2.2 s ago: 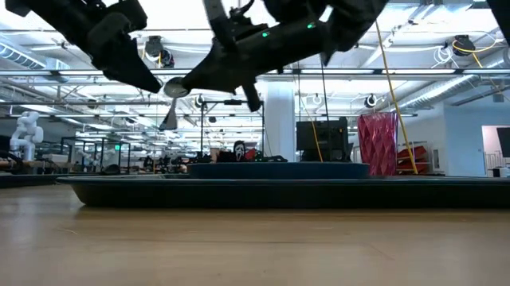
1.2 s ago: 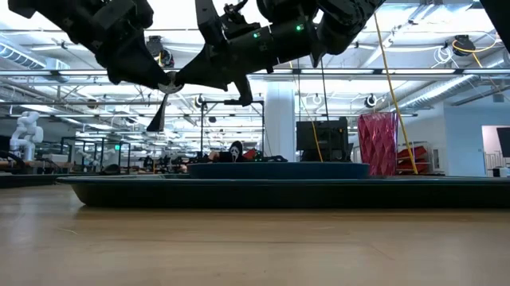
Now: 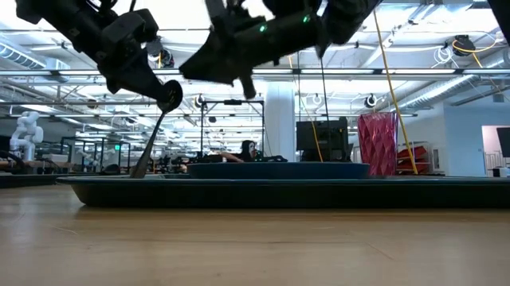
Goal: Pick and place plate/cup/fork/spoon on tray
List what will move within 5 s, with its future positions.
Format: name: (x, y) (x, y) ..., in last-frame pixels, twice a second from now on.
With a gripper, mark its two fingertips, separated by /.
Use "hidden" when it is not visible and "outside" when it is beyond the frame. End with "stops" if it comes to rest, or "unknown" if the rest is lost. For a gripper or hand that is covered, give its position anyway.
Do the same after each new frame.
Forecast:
metal spoon: (159, 129) (155, 136) (154, 144) (153, 154) (152, 160) (149, 166) (146, 171) hidden hidden (156, 180) (156, 180)
dark green tray: (308, 191) (308, 191) (308, 192) (308, 192) (308, 192) (308, 192) (308, 192) (299, 192) (287, 192) stops
robot's left gripper: (168, 100)/(169, 100) (170, 108)/(170, 108) (174, 148)/(174, 148) (174, 157)/(175, 156) (172, 153)/(172, 153) (159, 166)/(159, 165) (154, 170)/(154, 169) (148, 183)/(160, 176) (147, 184)/(159, 177) (170, 149)/(176, 143) (171, 159)/(167, 162)
robot's right gripper: (182, 68)/(185, 73) (233, 21)/(236, 28) (291, 10)/(292, 16) (299, 10)/(300, 16) (300, 16)/(301, 22) (302, 24)/(302, 28) (300, 35)/(301, 38) (301, 44)/(302, 47) stops

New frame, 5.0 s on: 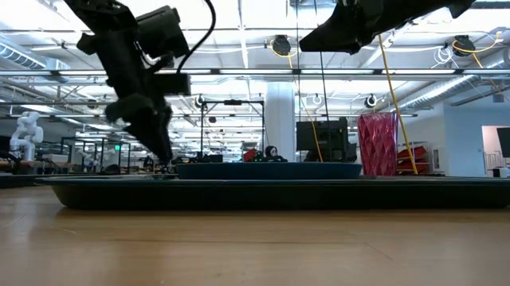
robot's left gripper: (171, 159)/(167, 162) (166, 169)/(161, 173) (171, 178)/(165, 186) (158, 179)/(151, 187) (159, 178)/(153, 186) (164, 176)/(158, 184) (159, 178)/(152, 186) (160, 176)/(153, 184) (169, 174)/(162, 182) stops

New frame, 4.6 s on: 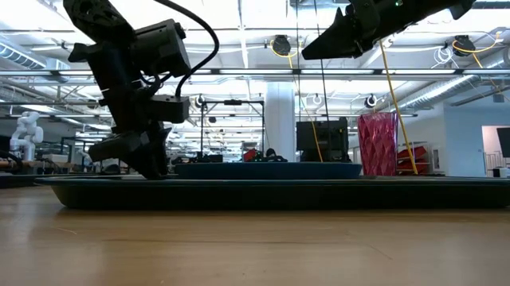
robot's left gripper: (165, 175)/(158, 183) (170, 173)/(163, 182) (170, 175)/(162, 183) (163, 177)/(153, 186) (171, 173)/(163, 182) (175, 169)/(167, 178) (179, 151)/(170, 158) (167, 174)/(155, 182) (168, 176)/(157, 185) (173, 163)/(162, 171) (185, 159)/(177, 167)

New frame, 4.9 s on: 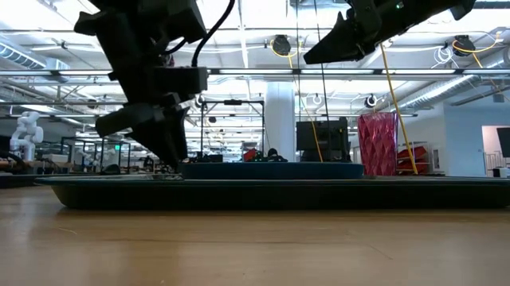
dark green tray: (287, 192) (287, 192) (287, 192) (284, 192) (277, 192) (271, 192) stops
robot's left gripper: (185, 159)/(177, 167) (180, 166)/(171, 174) (178, 172)/(169, 178) (178, 184)/(169, 190) (170, 185)/(160, 192) (164, 177)/(155, 184) (166, 176)/(157, 183) (179, 133)/(174, 137) (194, 95)/(191, 98) (254, 20)/(257, 16) (260, 11)/(260, 6)
robot's right gripper: (305, 60)/(307, 62) (305, 60)/(307, 62) (305, 60)/(307, 62) (305, 60)/(307, 62) (305, 62)/(307, 64) (307, 67)/(309, 69) (315, 96)/(318, 98) (320, 112)/(323, 113) (358, 149)/(361, 150) (442, 131)/(445, 135) outside

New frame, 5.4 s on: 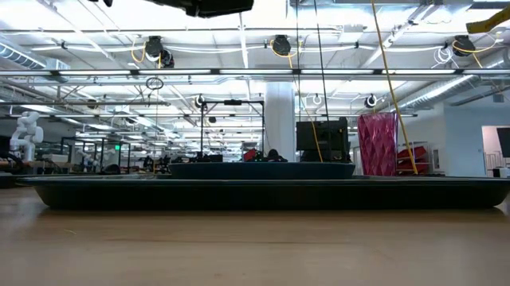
metal fork: hidden hidden hidden hidden hidden hidden (347, 57) (238, 35) (154, 48) (132, 57) (121, 14)
robot's left gripper: (253, 7)/(254, 4) (250, 15)/(251, 13) (248, 23)/(250, 21) (246, 31)/(248, 30) (238, 45)/(240, 46) (239, 40)/(242, 41) (247, 13)/(246, 9) outside outside outside outside
robot's right gripper: outside outside outside outside outside outside (313, 25)/(313, 25) (237, 5)/(237, 5) (151, 32)/(151, 32) (133, 40)/(133, 40) (131, 6)/(131, 6)

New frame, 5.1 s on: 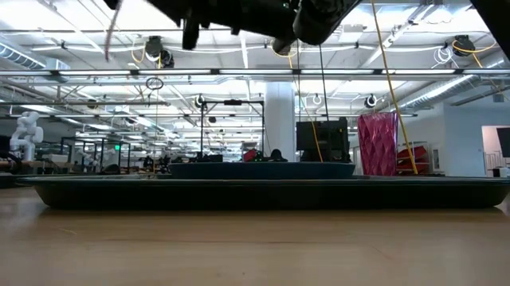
metal fork: (119, 5) (120, 30) (120, 56) (121, 82) (150, 129) (162, 152) (161, 159) (166, 167) (167, 173) (163, 175) (159, 178)
robot's left gripper: outside outside outside outside outside outside outside (131, 11)/(123, 0) (123, 12)/outside (117, 3)/outside outside
robot's right gripper: outside (150, 72)/(150, 72) (154, 43)/(154, 43) (124, 64)/(124, 64) (149, 112)/(149, 112) (156, 149)/(156, 149) (163, 148)/(163, 148) (167, 165)/(167, 165) (158, 161)/(159, 161) (155, 158)/(163, 165) (150, 149)/(162, 158)

